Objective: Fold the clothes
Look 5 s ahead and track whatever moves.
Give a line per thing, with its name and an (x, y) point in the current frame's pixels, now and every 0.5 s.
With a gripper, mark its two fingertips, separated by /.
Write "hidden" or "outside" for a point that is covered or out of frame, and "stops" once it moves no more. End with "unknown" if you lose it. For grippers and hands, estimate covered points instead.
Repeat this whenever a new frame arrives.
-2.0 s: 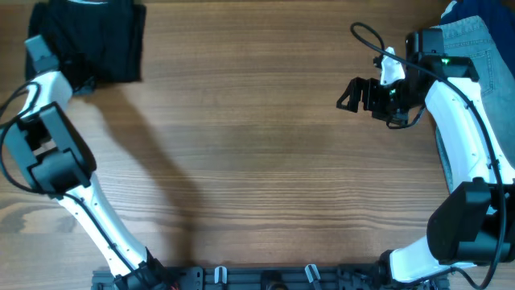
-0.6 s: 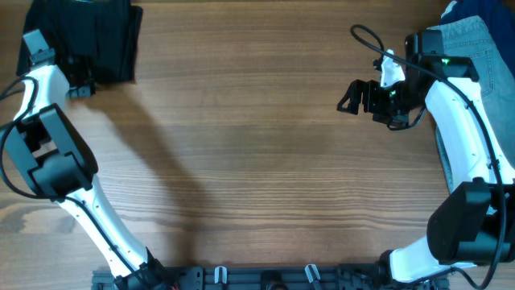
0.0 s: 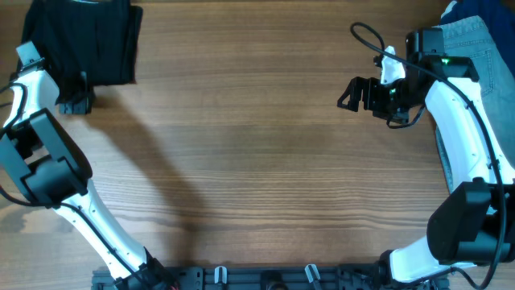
robot's left gripper: (95, 97)/(95, 97) (80, 92)/(84, 78) (102, 80)/(113, 67) (140, 137)/(157, 131) (148, 155)/(186, 141) stops
robot's right gripper: (340, 104)/(374, 113) (341, 92)/(374, 101) (361, 61)/(400, 68) (382, 106)/(427, 110) (385, 82)/(430, 88) (386, 61)/(423, 78) (437, 83)/(479, 105) (423, 87)/(448, 112) (425, 88)/(446, 116) (416, 105)/(438, 134) (396, 126)/(414, 145)

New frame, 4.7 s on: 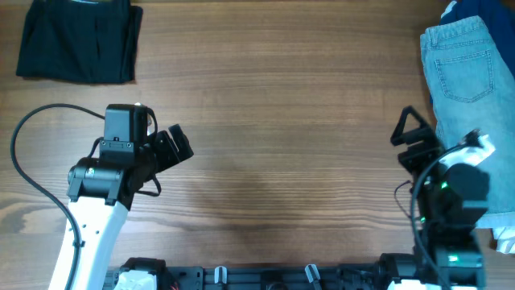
robot's left gripper: (148, 157)/(186, 139) (148, 157)/(186, 139) (148, 157)/(186, 139) (148, 157)/(186, 139) (148, 157)/(186, 139) (148, 157)/(186, 139) (150, 144)/(187, 129) (153, 155)/(188, 149) (147, 153)/(183, 150) (145, 154)/(184, 154) (142, 153)/(183, 155)
robot's right gripper: (407, 110)/(427, 135) (394, 132)/(412, 148) (384, 143)/(416, 151) (375, 147)/(418, 148) stops

